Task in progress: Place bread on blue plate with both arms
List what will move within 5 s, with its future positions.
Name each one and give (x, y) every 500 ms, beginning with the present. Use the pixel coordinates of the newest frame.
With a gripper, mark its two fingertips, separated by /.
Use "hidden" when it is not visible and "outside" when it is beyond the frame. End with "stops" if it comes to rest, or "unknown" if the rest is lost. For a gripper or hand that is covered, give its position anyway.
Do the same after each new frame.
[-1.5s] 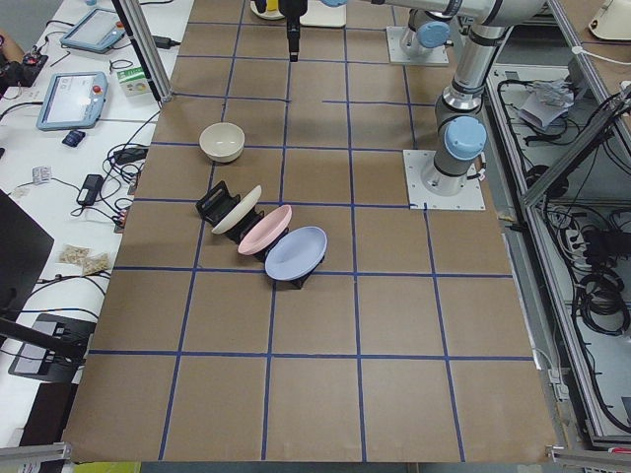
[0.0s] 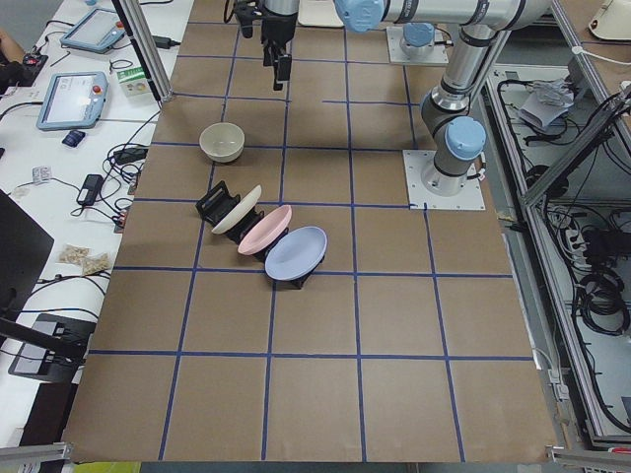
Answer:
blue plate: (296, 253) (296, 253) (296, 253) (296, 253) (296, 253) (296, 253) (296, 253) (297, 253) (299, 257) (299, 248) (286, 195)
robot's left gripper: (277, 87)/(268, 65) (300, 162)/(277, 140) (323, 235)/(297, 215) (334, 272)/(309, 254) (327, 277)/(303, 259) (319, 274)/(309, 266) (319, 269)/(315, 266) (318, 265)/(318, 265) (324, 266)/(324, 266) (343, 264)/(343, 264) (323, 197)/(323, 197)

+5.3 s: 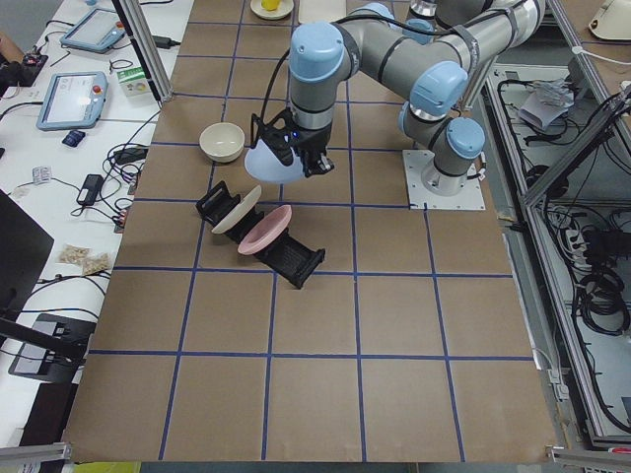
blue plate: (277, 160) (274, 103) (279, 87) (287, 92) stops
yellow ridged bread: hidden hidden hidden hidden hidden (285, 66) (286, 75) (287, 86) stops
robot's left gripper: (288, 138)/(288, 138) (269, 98)/(269, 98) (287, 102)/(287, 102) (290, 109)/(290, 109) (284, 112)/(282, 99) (278, 96)/(273, 74) (297, 77)/(291, 57) (311, 67)/(304, 47) (315, 66)/(308, 46) (316, 68)/(309, 48) (313, 71)/(308, 51)
robot's right gripper: outside outside outside (308, 4)/(308, 3) (296, 25)/(296, 24) (286, 55)/(286, 54) (288, 80)/(288, 79) (288, 92)/(289, 90) (287, 93)/(288, 84) (281, 71)/(284, 58) (290, 20)/(294, 8)

